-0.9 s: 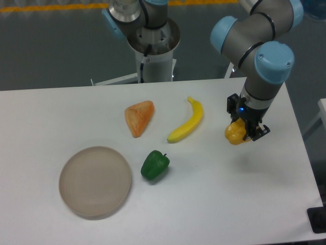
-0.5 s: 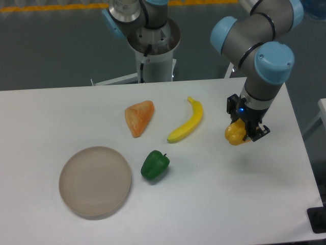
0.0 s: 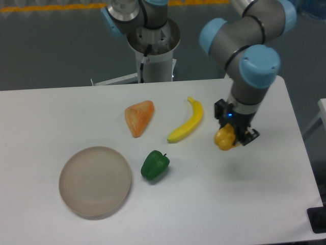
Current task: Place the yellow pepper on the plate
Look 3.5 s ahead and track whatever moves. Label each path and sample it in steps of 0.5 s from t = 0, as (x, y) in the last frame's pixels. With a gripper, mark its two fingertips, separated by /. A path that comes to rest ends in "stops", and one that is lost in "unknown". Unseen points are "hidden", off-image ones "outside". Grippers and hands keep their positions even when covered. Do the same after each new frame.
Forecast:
yellow bell pepper: (227, 138) (183, 146) (125, 158) (114, 163) (103, 167) (94, 170) stops
gripper: (228, 138)/(227, 136) (184, 145)/(182, 143) (129, 157)/(128, 155) (101, 167)/(98, 163) (100, 178)/(86, 155) (116, 182)/(99, 160) (180, 168)/(160, 146) (227, 157)/(207, 135)

